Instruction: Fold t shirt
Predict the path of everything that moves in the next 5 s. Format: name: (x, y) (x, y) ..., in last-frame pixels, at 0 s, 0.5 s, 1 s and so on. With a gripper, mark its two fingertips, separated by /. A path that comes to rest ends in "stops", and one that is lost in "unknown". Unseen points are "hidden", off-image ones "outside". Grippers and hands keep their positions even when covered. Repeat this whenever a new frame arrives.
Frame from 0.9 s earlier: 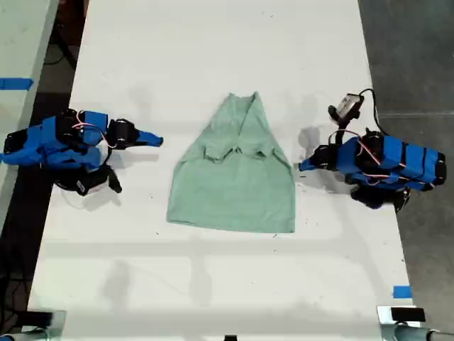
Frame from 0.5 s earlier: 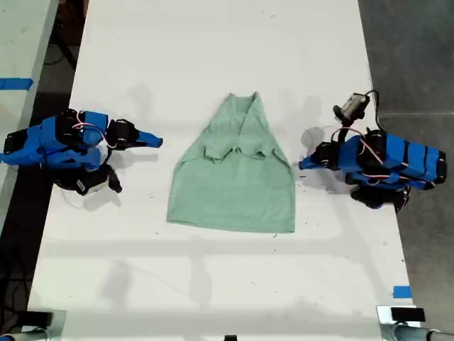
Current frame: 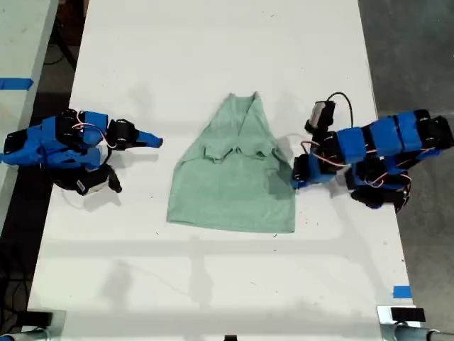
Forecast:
light green t-shirt: (234, 173) (243, 176) (247, 179) (246, 181) (242, 181) stops
robot's right gripper: (294, 183)/(297, 184) (302, 194)/(306, 195) (299, 187)/(302, 188) (253, 200)/(256, 199) (265, 192)/(271, 191) (299, 175)/(300, 175) stops

